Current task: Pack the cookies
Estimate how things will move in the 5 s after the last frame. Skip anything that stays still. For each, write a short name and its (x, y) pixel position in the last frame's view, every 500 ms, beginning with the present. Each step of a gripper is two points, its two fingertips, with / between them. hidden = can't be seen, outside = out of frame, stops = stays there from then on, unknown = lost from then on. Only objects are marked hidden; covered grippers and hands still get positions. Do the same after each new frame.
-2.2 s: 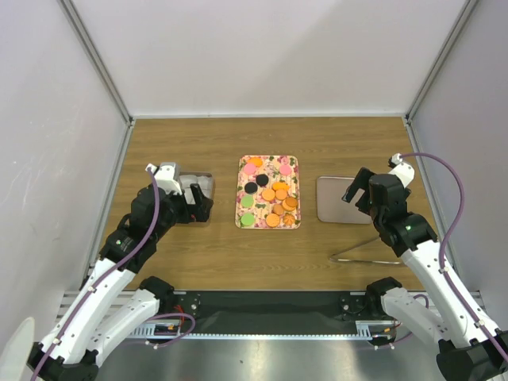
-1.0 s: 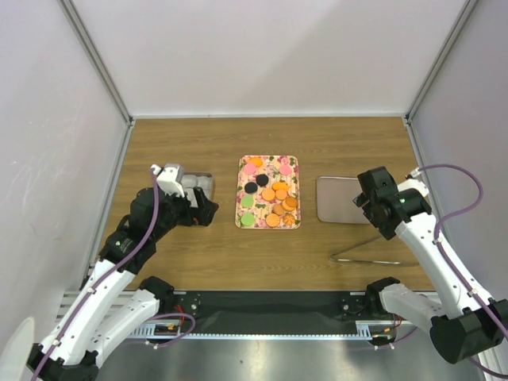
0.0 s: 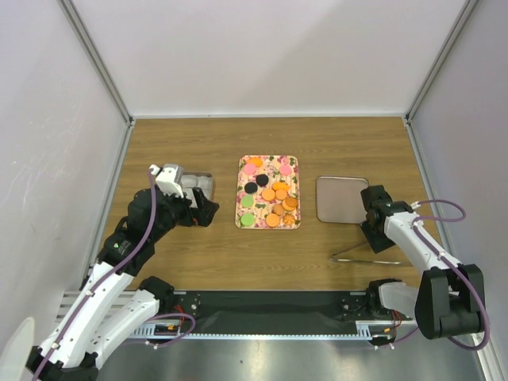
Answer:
metal tongs: (375, 252) (375, 252) (361, 230) (343, 199) (292, 153) (272, 136) (257, 141) (252, 147) (253, 151) (255, 151) (259, 152)
robot's left gripper: (193, 201)/(218, 204) (193, 201)/(218, 204) (198, 203)/(222, 207) (224, 202)/(241, 206) (247, 189)/(256, 191) (255, 184)/(262, 183) (259, 177)/(260, 175) stops
robot's right gripper: (369, 234)/(376, 248) (370, 238)/(374, 245) (381, 241)/(381, 241) (345, 184)/(345, 184) (284, 140)/(284, 140) (262, 128)/(262, 128) (246, 139)/(246, 139) (241, 146)/(241, 146) (247, 146)/(247, 146) (250, 142)/(250, 142) (252, 143)/(254, 143)

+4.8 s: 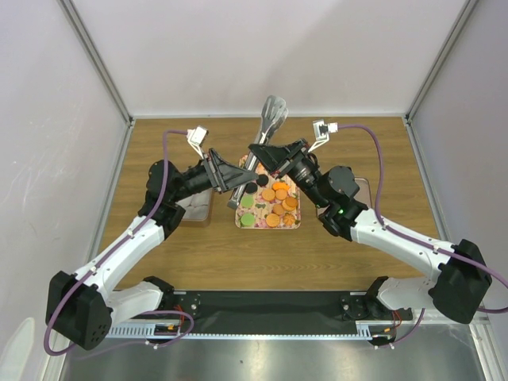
metal tongs: (257, 151) (263, 154) (261, 155) (255, 162) (248, 185) (238, 197) (237, 201) (238, 202) (239, 202) (240, 201) (240, 196)
robot's left gripper: (257, 175)/(258, 175) (256, 178)/(258, 177) (255, 176)/(257, 175) (248, 179)/(253, 179) (238, 201)/(247, 201) (227, 211)/(236, 212) (226, 213)/(235, 214) (226, 214)/(237, 215) (228, 214)/(240, 217) (229, 216)/(239, 219) (232, 209)/(241, 211)
robot's right gripper: (251, 144)/(252, 144) (256, 142)/(263, 142) (277, 143)/(290, 147) (300, 157)/(321, 163) (313, 172)/(338, 178) (311, 181)/(336, 185) (311, 185)/(336, 188) stops

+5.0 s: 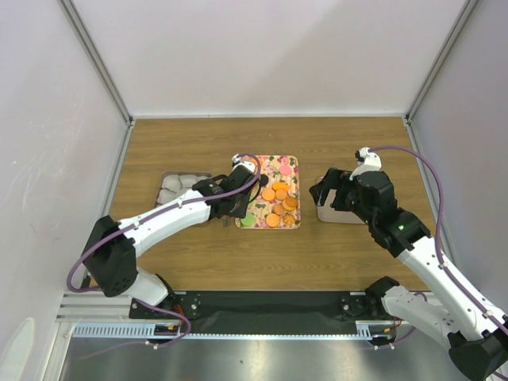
metal tongs: (240, 196) (229, 187) (189, 183) (171, 190) (170, 194) (170, 194) (175, 193) (225, 182) (253, 185) (253, 189) (254, 191)
robot's left gripper: (232, 208)/(241, 210) (224, 196)/(233, 198) (181, 196)/(190, 195) (166, 205)/(175, 203) (165, 206)/(174, 205) (164, 207)/(175, 205) (167, 205)/(178, 203) (224, 191)/(236, 193) (241, 198)/(253, 201) (243, 202)/(255, 205) (244, 204)/(256, 207)
robot's right gripper: (312, 188)/(337, 191) (309, 189)/(334, 191) (298, 186)/(323, 187) (291, 188)/(314, 188) (291, 186)/(313, 187) (291, 186)/(312, 186) (290, 186)/(312, 187) (305, 181)/(329, 183) (314, 182)/(338, 185) stops

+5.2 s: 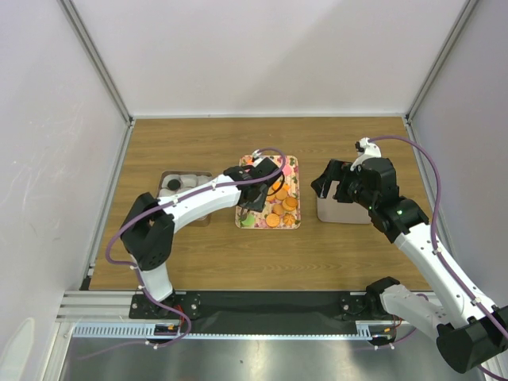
metal tongs: (254, 192) (254, 188) (217, 184) (183, 194) (182, 195) (186, 194) (186, 194) (203, 193) (226, 199) (237, 214) (237, 217)
robot's left gripper: (245, 204)/(255, 207) (245, 202)/(253, 204) (219, 194)/(228, 194) (174, 208)/(183, 207) (180, 207)/(189, 206) (179, 207)/(189, 205) (179, 207)/(190, 205) (188, 203)/(199, 202) (228, 211)/(239, 214) (225, 227)/(237, 230) (227, 227)/(240, 231)

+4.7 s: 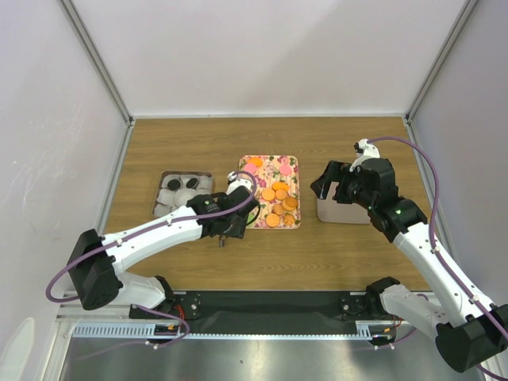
metal tongs: (237, 217) (237, 217) (237, 218) (238, 218) (239, 214) (231, 206) (213, 196) (195, 192) (197, 195) (198, 198) (198, 199)
robot's left gripper: (226, 227)/(239, 230) (227, 228)/(240, 231) (227, 230)/(240, 233) (228, 231)/(239, 234) (232, 227)/(241, 229) (231, 221)/(239, 223) (205, 204)/(214, 204) (188, 204)/(197, 204) (192, 205)/(201, 205) (192, 210)/(201, 210) (192, 213)/(202, 213)

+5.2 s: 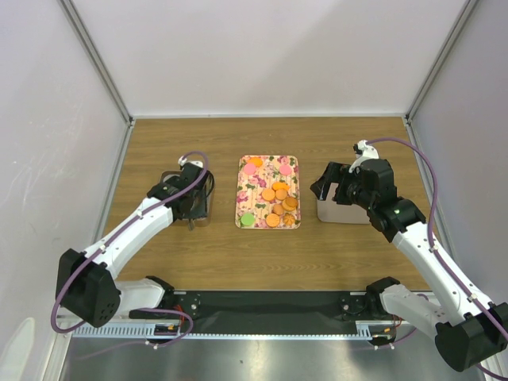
metal tongs: (198, 200) (198, 199) (199, 198) (200, 198) (199, 198) (197, 196) (203, 192) (227, 199) (251, 209) (256, 209) (256, 209)
robot's left gripper: (192, 213)/(202, 213) (192, 210)/(202, 210) (192, 210)/(203, 209) (192, 210)/(203, 209) (191, 210)/(201, 210) (187, 209)/(197, 209) (189, 201)/(199, 201) (229, 212)/(239, 214) (242, 222)/(252, 226) (245, 221)/(256, 225) (246, 220)/(257, 225)

